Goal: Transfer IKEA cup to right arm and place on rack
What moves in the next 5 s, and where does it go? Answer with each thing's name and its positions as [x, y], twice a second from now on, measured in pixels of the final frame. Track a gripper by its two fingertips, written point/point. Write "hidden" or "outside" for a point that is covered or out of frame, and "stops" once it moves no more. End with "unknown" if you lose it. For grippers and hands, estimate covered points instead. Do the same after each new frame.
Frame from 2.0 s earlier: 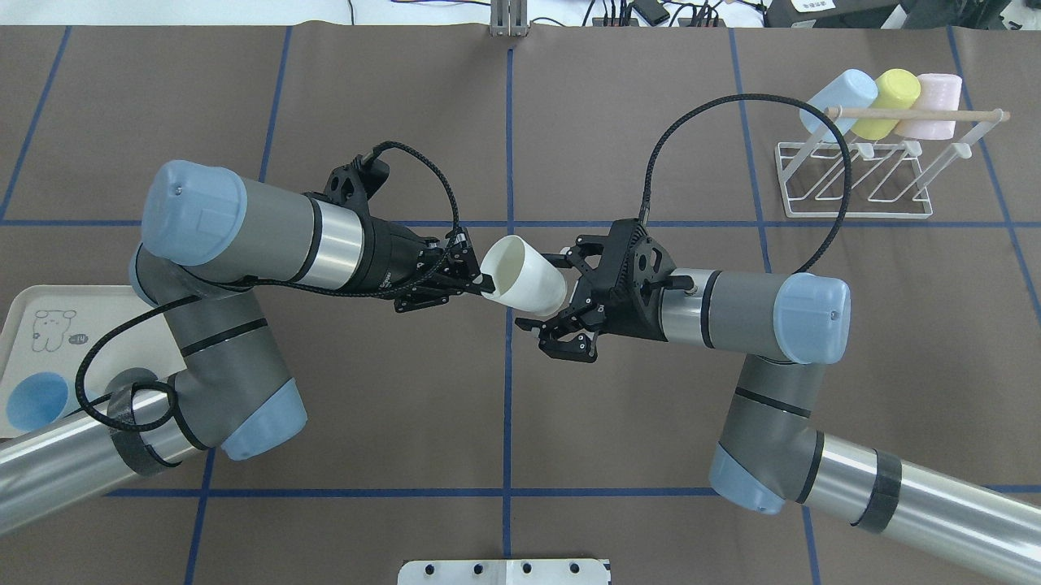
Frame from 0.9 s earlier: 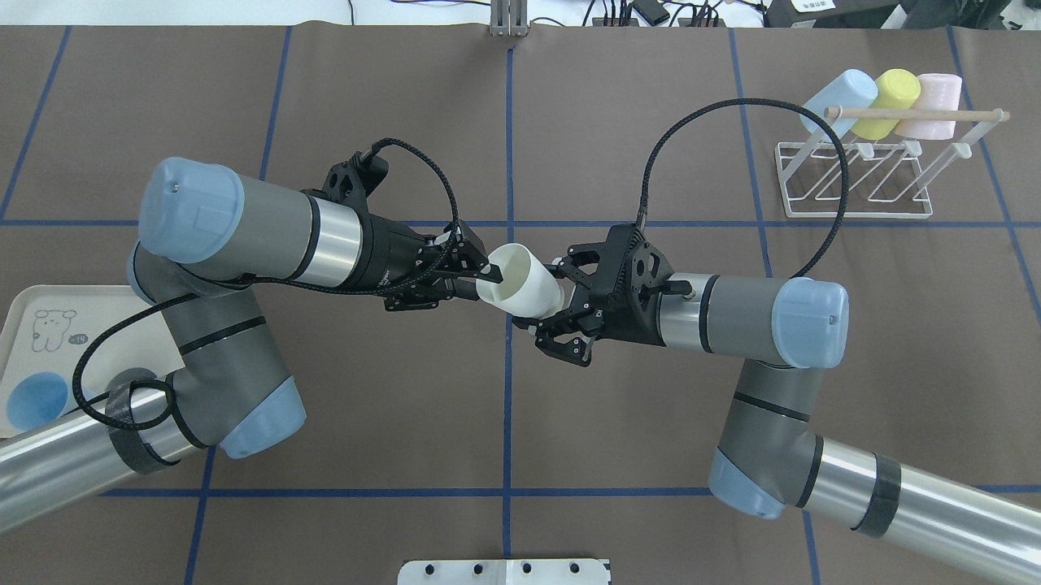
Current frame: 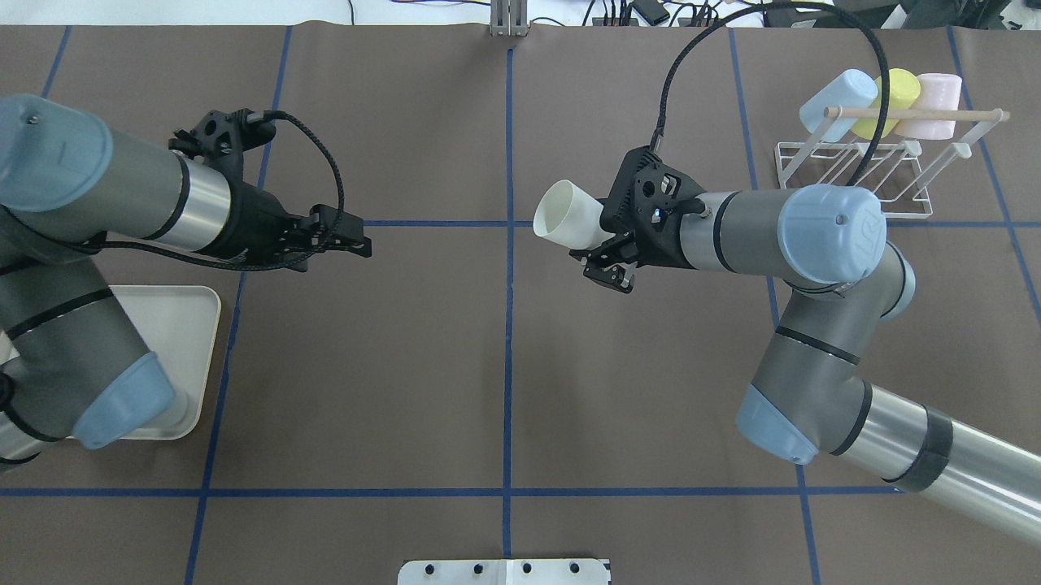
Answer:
white cup: [573, 216] [669, 176] hidden hidden hidden hidden [989, 94] [995, 95] [1002, 104] [988, 116] [978, 122]
robot's left gripper: [308, 262]/[365, 248] [169, 241]/[230, 247] [96, 223]/[155, 238] stops
robot's right gripper: [576, 255]/[594, 211] [670, 211]/[681, 159] [834, 151]/[821, 95] [991, 111]/[949, 64] [1022, 108]/[976, 66] [1014, 110]/[972, 72] [1001, 114]/[964, 78] [1006, 113]/[970, 77] [1012, 122]/[977, 85] [1001, 134]/[966, 97] [991, 136]/[955, 101]

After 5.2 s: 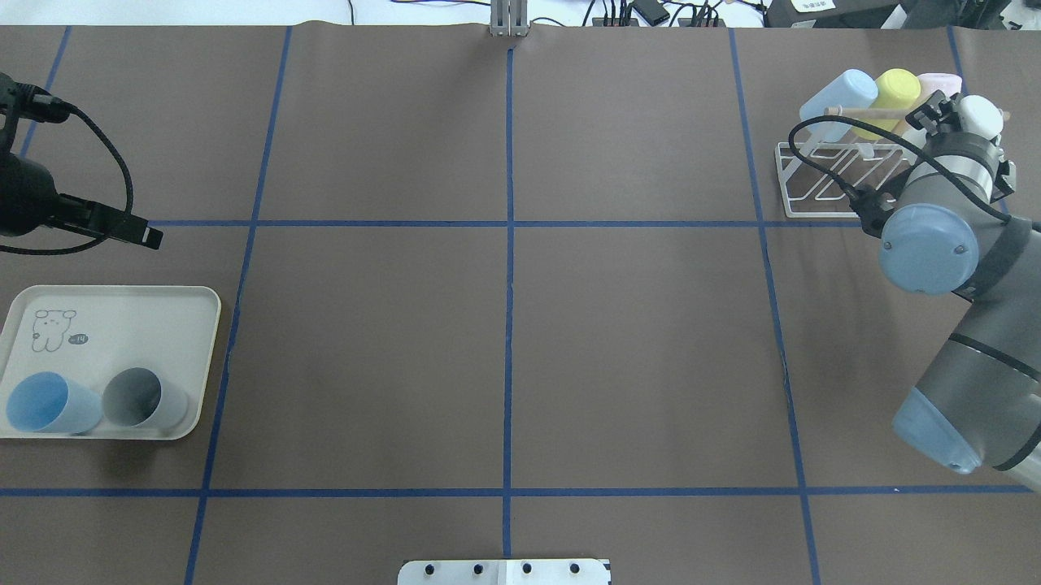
white cup: [974, 123] [964, 125] [960, 128] [958, 132] [948, 132] [943, 136] [905, 163] stops
robot's left gripper: [98, 226]/[156, 240] [98, 227]/[156, 240] [99, 227]/[156, 240] [99, 227]/[157, 241] [98, 227]/[156, 240] [98, 226]/[156, 240] [98, 227]/[156, 240] [93, 226]/[151, 240] [42, 235]/[102, 254] [9, 263]/[69, 283] outside/[52, 338]
robot's right gripper: [988, 137]/[952, 102] [977, 137]/[941, 103] [976, 139]/[940, 106] [977, 144]/[940, 111] [967, 142]/[931, 110] [962, 145]/[924, 112] [959, 149]/[909, 107] [902, 134]/[866, 79] [787, 178]/[795, 109] [688, 213]/[730, 157] [637, 235]/[686, 190]

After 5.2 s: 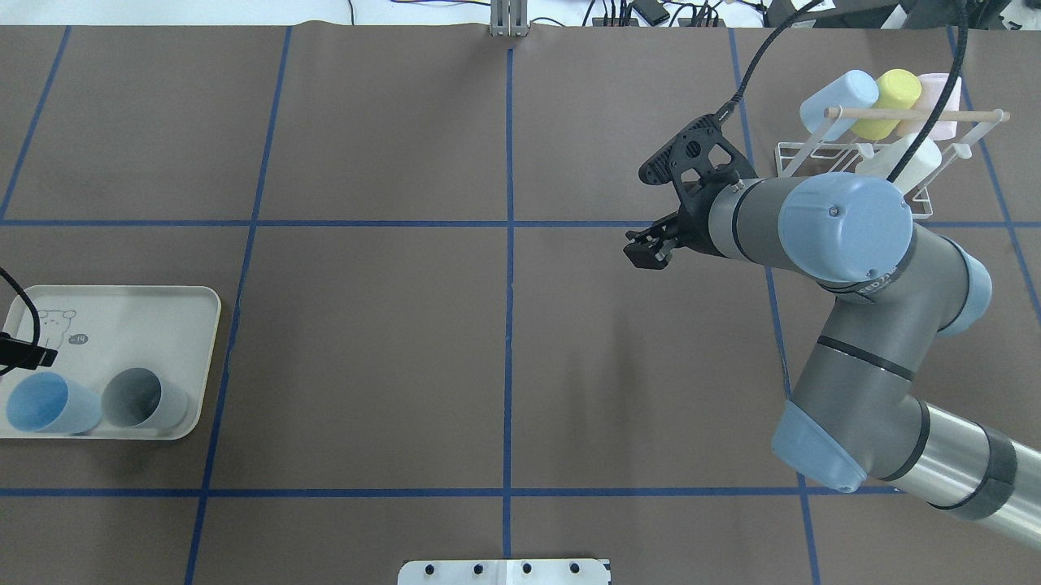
light blue cup: [52, 403] [52, 403] [52, 403] [52, 403] [48, 396] [34, 369] [21, 343] [84, 293] [183, 233] [318, 208] [418, 230]
robot's left gripper: outside/[50, 354] outside/[46, 385] outside/[30, 398] [10, 391]/[22, 396] [16, 390]/[24, 393] [22, 387]/[23, 388] outside outside [97, 189]/[98, 188] [272, 218]/[273, 217] [395, 239]/[395, 238]
robot's right gripper: [634, 238]/[683, 194] [630, 244]/[679, 200] [628, 249]/[676, 204] [627, 251]/[675, 207] [627, 253]/[675, 209] [623, 257]/[671, 212] [582, 252]/[627, 207] [536, 260]/[577, 213] [502, 273]/[541, 223] [485, 304]/[518, 248] [475, 328]/[504, 266]

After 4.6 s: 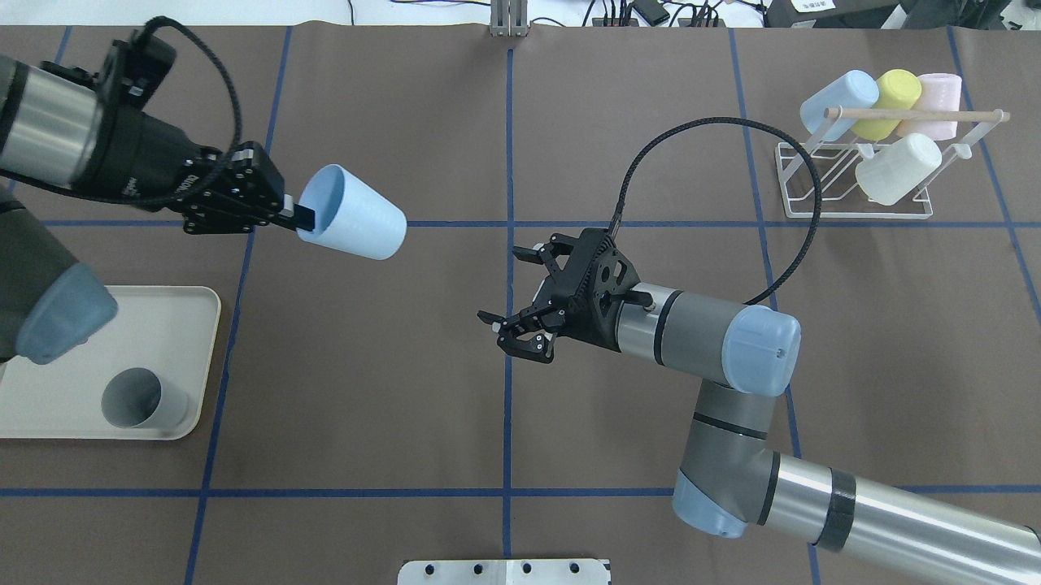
light blue cup: [351, 213] [432, 234] [460, 265] [466, 283] [468, 292] [468, 294] [470, 295] [486, 282] [549, 236] [633, 186] hidden
robot's left gripper: [303, 222]/[304, 222] [400, 242]/[401, 242] [422, 272]/[423, 272] [429, 293]/[430, 292] [432, 300]/[433, 300] [432, 301]/[433, 300] [418, 301]/[442, 288] [369, 280]/[417, 250] [273, 253]/[322, 239] [106, 219]/[157, 225] [22, 213]/[75, 228]
robot's right gripper: [483, 311]/[515, 254] [473, 330]/[503, 267] [470, 330]/[499, 267] [469, 329]/[499, 266] [467, 330]/[496, 269] [463, 331]/[484, 286] [462, 334]/[483, 289] [480, 319]/[500, 276] [544, 268]/[560, 225] [648, 214]/[651, 165] [789, 131]/[768, 84]

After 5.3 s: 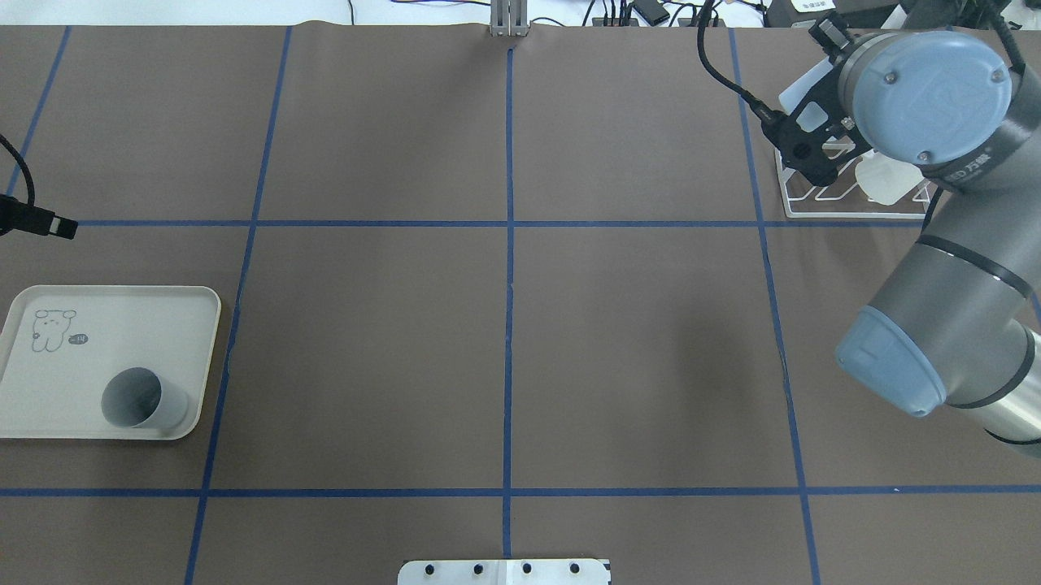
light blue cup: hidden hidden [911, 106] [909, 110] [895, 115] [897, 114] [891, 119] [886, 125] [875, 134] [850, 157] [843, 163]
robot's right gripper: [869, 90]/[832, 51] [935, 69]/[889, 38] [931, 98]/[886, 67] [929, 116]/[887, 86] [917, 117]/[876, 88] [925, 111]/[884, 83] [920, 116]/[881, 89] [908, 126]/[869, 99] [905, 128]/[866, 103] [908, 133]/[853, 97] [850, 117]/[810, 66]

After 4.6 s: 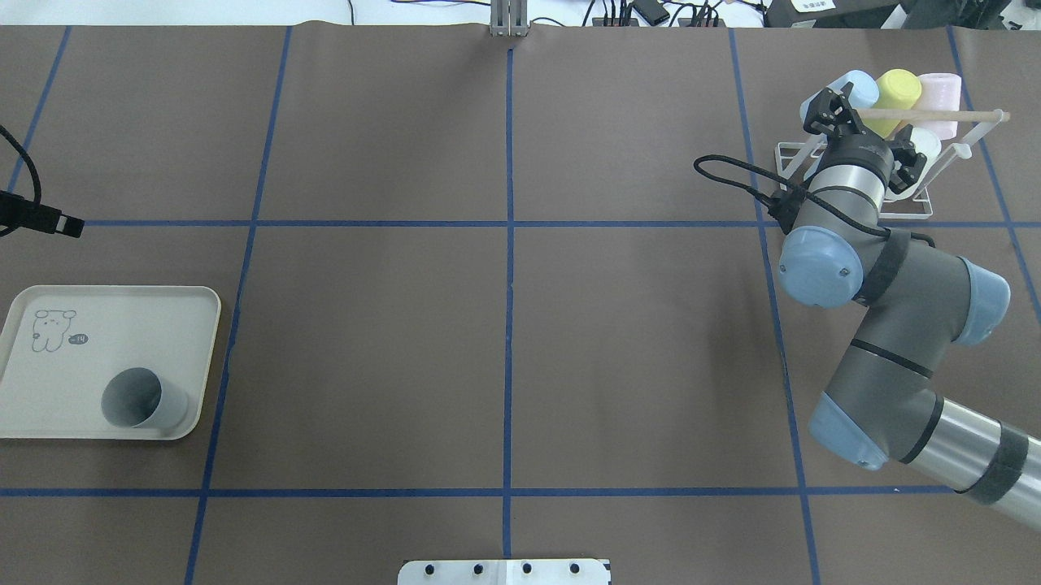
grey cup: [145, 400] [145, 400] [145, 400] [145, 400] [145, 400] [145, 400] [147, 400] [145, 387] [131, 354] [141, 317] [208, 274]
robot's left gripper: [25, 212]/[78, 227] [29, 210]/[84, 220] [63, 226]/[120, 235] [86, 281]/[144, 295] [80, 339]/[137, 356] [81, 373]/[137, 391] [105, 387]/[126, 393] [117, 388]/[118, 388] [100, 364]/[101, 364] [95, 309]/[96, 309] [212, 250]/[213, 250]
robot's right gripper: [902, 129]/[847, 92] [836, 121]/[803, 65] [744, 170]/[759, 102] [672, 200]/[718, 149] [644, 233]/[691, 188] [642, 239]/[689, 195] [642, 240]/[689, 196] [641, 241]/[687, 197] [627, 252]/[672, 207] [582, 269]/[621, 220] [545, 301]/[577, 247]

